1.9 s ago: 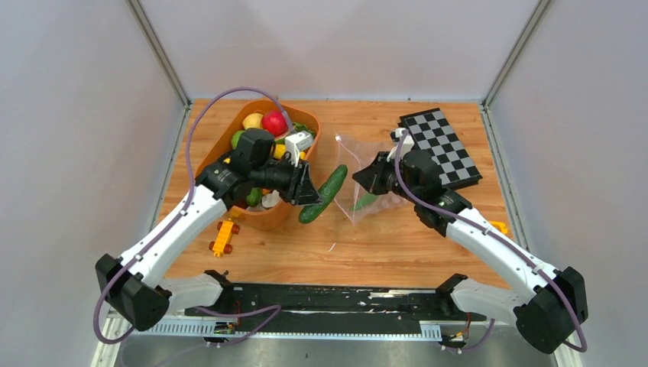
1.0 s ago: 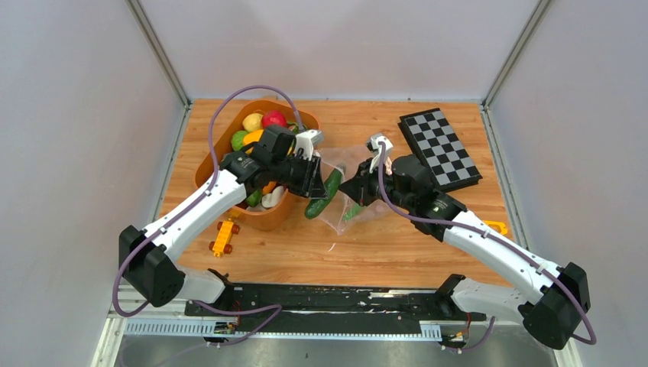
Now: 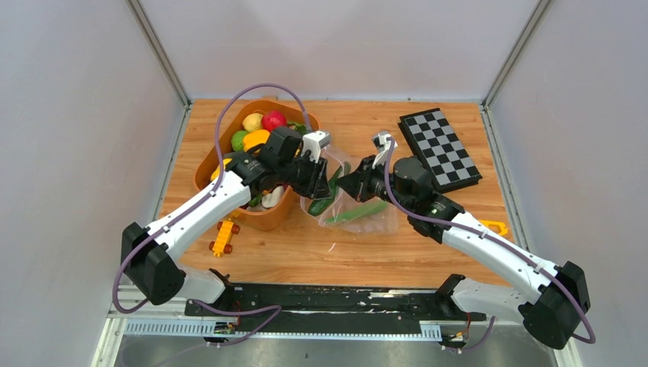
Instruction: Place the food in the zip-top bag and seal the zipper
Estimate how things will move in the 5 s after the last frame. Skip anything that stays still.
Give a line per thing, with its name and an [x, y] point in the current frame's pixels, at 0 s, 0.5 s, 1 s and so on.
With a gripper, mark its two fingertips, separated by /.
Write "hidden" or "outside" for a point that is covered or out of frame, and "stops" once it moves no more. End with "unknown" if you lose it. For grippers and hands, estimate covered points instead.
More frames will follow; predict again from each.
clear zip-top bag: [348, 197] [353, 193] [361, 187] [364, 184] [364, 185] stops
dark green cucumber: [329, 191] [361, 200] [371, 200] stops
dark maroon round fruit: hidden hidden hidden hidden hidden hidden hidden hidden [272, 162] [304, 166] [333, 183]
yellow bell pepper: [255, 140] [255, 140] hidden [258, 141] [258, 141] [255, 140] [255, 140] [255, 142] hidden [257, 154] hidden
robot's left gripper: [325, 192]/[331, 195] [324, 188]/[335, 194] [304, 170]/[324, 181] [249, 161]/[280, 162] [238, 169]/[267, 167] [240, 167]/[265, 166] [244, 165]/[265, 165] [245, 159]/[267, 158] [256, 158]/[277, 159] [297, 163]/[312, 171] [324, 179]/[333, 189]
robot's right gripper: [337, 180]/[337, 180] [339, 178]/[340, 178] [350, 174]/[351, 174] [355, 173]/[356, 173] [354, 175]/[355, 175] [354, 176]/[355, 176] stops

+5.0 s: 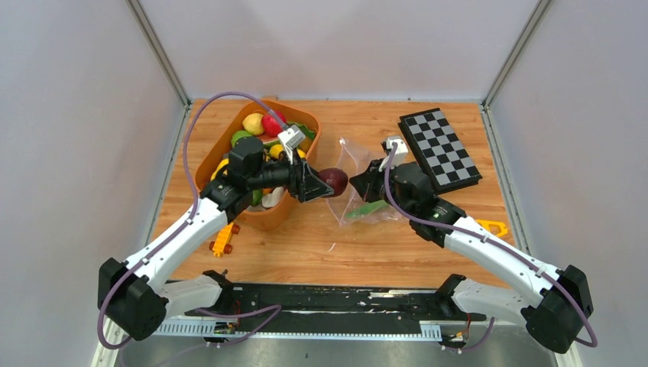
light green pod vegetable: [369, 209] [368, 212] [368, 218] [369, 221] [372, 219] [372, 219] [373, 219] stops
dark maroon round fruit: [333, 182] [332, 184] [341, 190] [354, 204] [357, 201] [357, 201] [358, 204] stops
yellow bell pepper: hidden [252, 158] [252, 158] [252, 158] hidden hidden hidden hidden hidden hidden [310, 168]
robot's left gripper: [323, 178]/[332, 189] [322, 184]/[335, 192] [329, 178]/[342, 186] [320, 174]/[338, 187] [267, 155]/[295, 160] [242, 154]/[271, 161] [248, 155]/[273, 168] [243, 152]/[267, 164] [246, 155]/[265, 164] [264, 148]/[283, 156] [305, 163]/[316, 174]

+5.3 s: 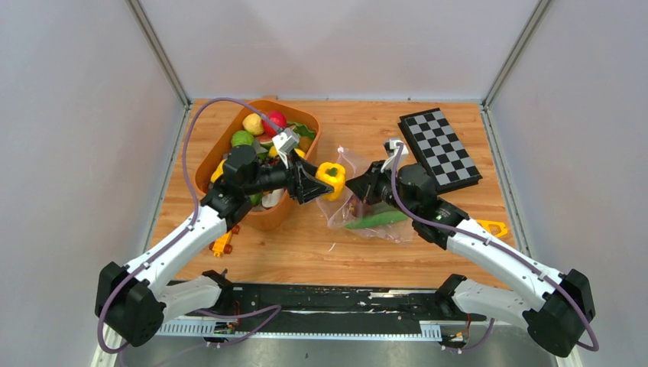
dark green cucumber: [379, 213] [373, 212] [370, 215] [367, 220] [364, 218] [362, 215] [364, 215] [366, 216] stops
light green pod vegetable: [377, 221] [367, 220] stops
yellow bell pepper: [330, 179] [335, 177] [338, 186] [350, 199] [361, 203] stops
grey toy fish: hidden [245, 156] [245, 156] [245, 156] hidden hidden hidden hidden hidden hidden [264, 143]
robot's left gripper: [324, 173]/[332, 186] [327, 180]/[337, 189] [332, 158]/[349, 170] [317, 148]/[338, 162] [286, 149]/[313, 160] [245, 143]/[273, 151] [239, 146]/[259, 155] [239, 152]/[252, 158] [245, 155]/[245, 155] [253, 142]/[253, 142] [267, 128]/[267, 128]
robot's right gripper: [347, 182]/[348, 182] [344, 177]/[345, 177] [345, 173]/[346, 173] [360, 168]/[360, 168] [365, 165]/[366, 165] [364, 167]/[365, 167] [370, 169]/[370, 169] [371, 168]/[372, 168] [370, 168]/[371, 168] [368, 167]/[369, 167] [364, 169]/[365, 169]

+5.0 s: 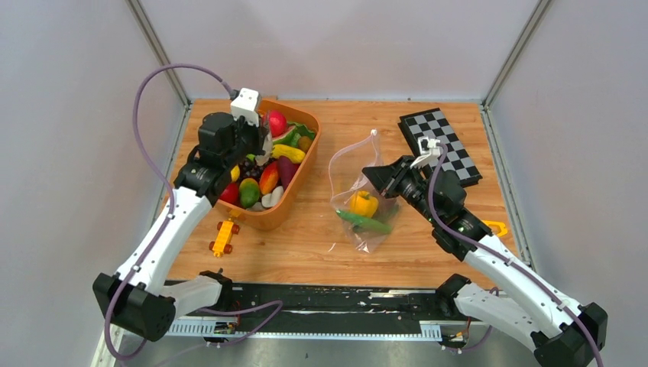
clear zip-top bag: [362, 192] [361, 192] [360, 192] [361, 193] [362, 193] [362, 194] [363, 195] [360, 192] [355, 188] [350, 183] [359, 180]
dark green cucumber: [370, 217] [372, 219] [372, 219] [373, 219] [373, 219] [374, 219] [374, 218] [370, 215] [362, 212] [355, 208] [358, 204]
light green pod vegetable: [363, 221] [363, 222] [363, 223] [364, 223] [365, 223] [367, 221] [369, 219] [365, 217] [359, 216] [352, 214] [362, 205]
yellow bell pepper: [363, 204] [361, 205] [361, 205] [362, 206] [363, 207] [364, 206] [365, 206] [362, 203] [357, 198] [352, 193] [353, 190]
grey toy fish: [263, 144] [288, 133] [301, 130] [316, 134] [334, 150] [342, 174] [349, 197] [350, 202] [349, 198] stops
robot's left gripper: [267, 129]/[267, 129] [284, 126]/[284, 126] [288, 121]/[288, 121] [307, 130]/[307, 130] [326, 141]/[326, 141] [338, 152]/[339, 153] [337, 160]/[348, 172] [316, 154]/[332, 166] [320, 173]/[330, 179] [331, 165]/[331, 165] [335, 159]/[335, 159]
robot's right gripper: [364, 169]/[365, 169] [361, 170]/[362, 170] [360, 171]/[361, 171] [359, 171]/[360, 171] [360, 171]/[360, 171] [360, 170]/[361, 170] [363, 168]/[364, 168] [365, 168]/[365, 168] [362, 169]/[363, 169] [366, 167]/[367, 167] [382, 159]/[383, 159]

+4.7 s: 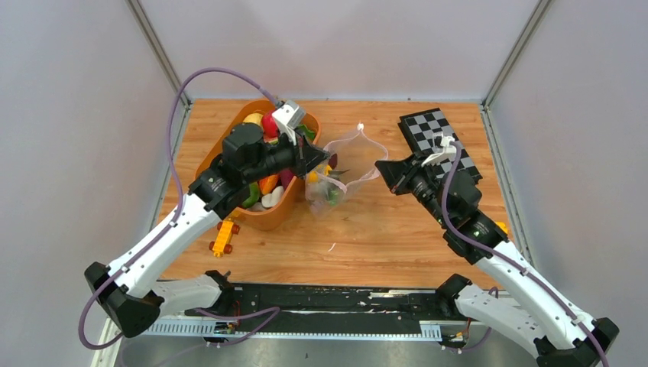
clear zip-top bag: [344, 169] [371, 189] [368, 193] [365, 196] stops
dark green cucumber: [329, 190] [383, 216] [383, 221] [383, 224] [383, 224] [383, 224] [383, 224] [383, 224] [383, 224] [380, 223] [377, 221]
light green pod vegetable: [332, 193] [385, 216] [381, 219] [378, 221] [378, 221] [378, 221] [378, 221] [377, 221] [377, 221] [374, 220] [370, 218]
dark maroon round fruit: [329, 162] [391, 193] [390, 200] [390, 204] [390, 204] [390, 204] [390, 204] [390, 204] [390, 204] hidden hidden
yellow bell pepper: [320, 174] [381, 203] [377, 206] [376, 208] [376, 208] [376, 208] [376, 208] [375, 208] [375, 208] [372, 207] [367, 205]
grey toy fish: [327, 183] [367, 206] [364, 208] [362, 210] [362, 210] [361, 210] [361, 210] [361, 210] [361, 210] [358, 211] [355, 211]
bright red apple: [274, 123] [274, 123] [274, 123] hidden [274, 123] [274, 123] [273, 126] [282, 135] [308, 152] [332, 171] [346, 174]
robot's left gripper: [330, 154]/[330, 154] [339, 158]/[339, 158] [319, 162]/[335, 170] [270, 136]/[296, 144] [258, 129]/[283, 128] [263, 121]/[284, 117] [263, 125]/[281, 122] [256, 131]/[274, 129] [293, 141]/[304, 152] [321, 166]/[330, 179] [336, 172]/[349, 183]
robot's right gripper: [378, 162]/[378, 162] [381, 155]/[382, 155] [367, 168]/[368, 167] [363, 169]/[363, 169] [362, 170]/[362, 170] [362, 170]/[362, 170] [361, 171]/[361, 171] [360, 171]/[361, 170] [358, 170]/[358, 170] stops

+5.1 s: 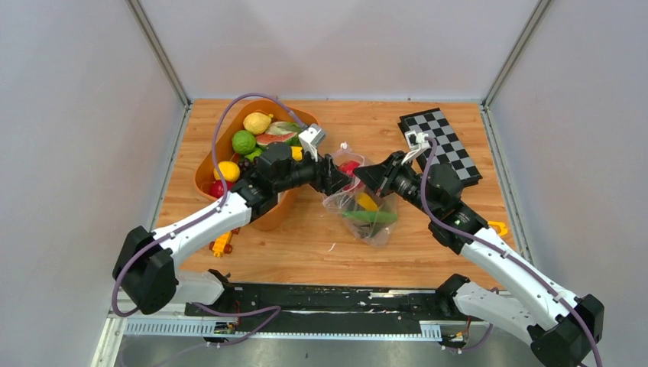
bright red apple: [349, 173] [370, 192] stops
purple sweet potato: hidden hidden hidden [287, 172] [287, 172] [284, 170] [283, 159] [301, 158] [331, 175] [347, 190] [356, 198]
robot's left gripper: [341, 170]/[354, 179] [337, 170]/[355, 184] [306, 154]/[330, 170] [266, 154]/[293, 155] [277, 163]/[296, 162] [283, 164]/[292, 163] [265, 142]/[275, 141] [296, 136]/[303, 141] [333, 162]/[338, 170] [338, 166]/[346, 179] [323, 156]/[340, 177]

